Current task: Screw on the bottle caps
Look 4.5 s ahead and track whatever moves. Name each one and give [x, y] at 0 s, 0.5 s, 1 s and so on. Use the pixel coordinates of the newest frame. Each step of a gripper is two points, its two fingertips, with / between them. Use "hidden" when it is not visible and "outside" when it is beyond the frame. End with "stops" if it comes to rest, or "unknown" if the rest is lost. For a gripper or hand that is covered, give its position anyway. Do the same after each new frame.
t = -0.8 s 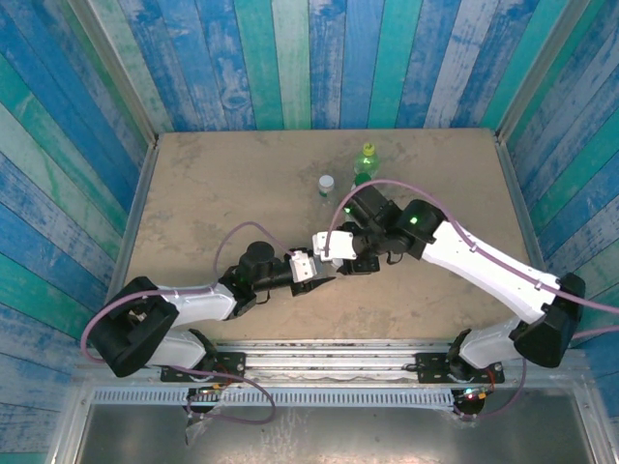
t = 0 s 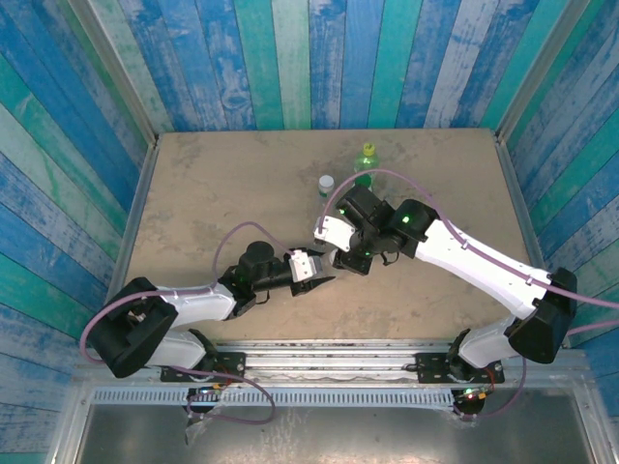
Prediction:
clear bottle with white cap: [330, 269] [330, 270] [331, 270] [331, 269] [331, 267] [322, 235] stops
robot's left gripper: [328, 257]/[333, 277] [328, 257]/[333, 277] [329, 261]/[334, 282] [331, 262]/[335, 283] [328, 252]/[336, 285] [290, 250]/[309, 278] [288, 250]/[308, 275] [281, 238]/[304, 261] [219, 210]/[254, 216] [201, 211]/[233, 212]
robot's right gripper: [336, 264]/[340, 250] [335, 263]/[343, 250] [337, 269]/[350, 237] [327, 269]/[335, 250] [327, 261]/[333, 248] [313, 222]/[321, 211] [311, 222]/[323, 207] [329, 212]/[356, 184] [410, 214]/[447, 208] [424, 215]/[458, 214]

